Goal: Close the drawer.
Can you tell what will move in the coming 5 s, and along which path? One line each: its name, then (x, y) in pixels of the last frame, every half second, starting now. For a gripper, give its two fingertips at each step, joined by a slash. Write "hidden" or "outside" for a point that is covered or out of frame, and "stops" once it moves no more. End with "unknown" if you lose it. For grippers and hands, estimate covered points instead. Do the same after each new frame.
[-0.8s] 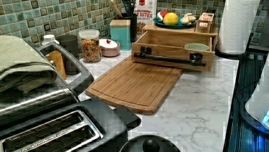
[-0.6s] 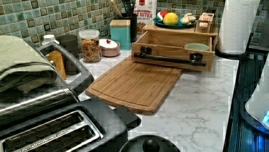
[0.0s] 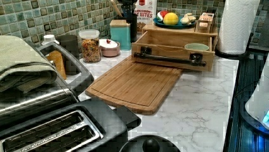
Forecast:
wooden drawer with black handle: (174, 50) (174, 50) (174, 50) (174, 50) (174, 50) (174, 50) (174, 50) (175, 49) (177, 45) (179, 42) (179, 41)
robot gripper: (129, 18)/(131, 16) (131, 31)/(133, 29) (135, 43)/(137, 41) (141, 57)/(143, 56) (152, 67)/(154, 66) (157, 66)/(159, 65) (162, 66)/(163, 64) (166, 64)/(168, 63) (168, 58)/(170, 56) (171, 51)/(173, 49) (172, 48)/(174, 47)

